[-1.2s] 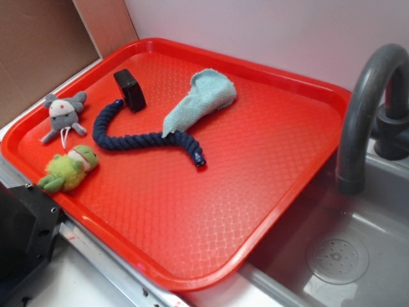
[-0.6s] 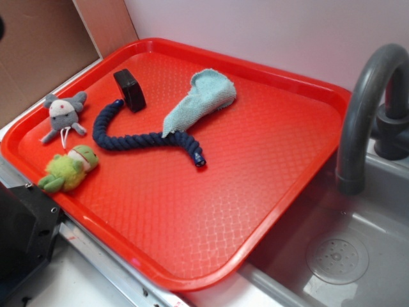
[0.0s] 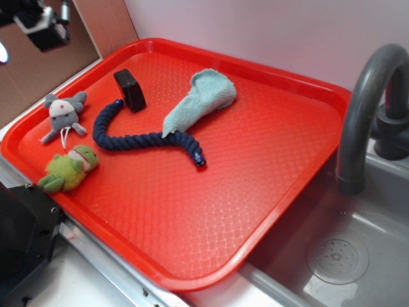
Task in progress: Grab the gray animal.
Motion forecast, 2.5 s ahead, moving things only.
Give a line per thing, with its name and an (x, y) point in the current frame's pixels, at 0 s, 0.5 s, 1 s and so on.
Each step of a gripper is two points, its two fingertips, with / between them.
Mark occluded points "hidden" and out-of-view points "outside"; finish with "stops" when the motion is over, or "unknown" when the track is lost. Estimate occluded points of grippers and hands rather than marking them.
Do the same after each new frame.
gray plush bunny: (64, 115) (65, 114) (69, 110) (73, 106) (65, 89) (56, 72)
robot's right gripper: (10, 69)/(57, 55) (36, 92)/(78, 73) (48, 113)/(89, 97) (58, 124)/(96, 109) (58, 121)/(86, 111) (61, 83)/(90, 76)

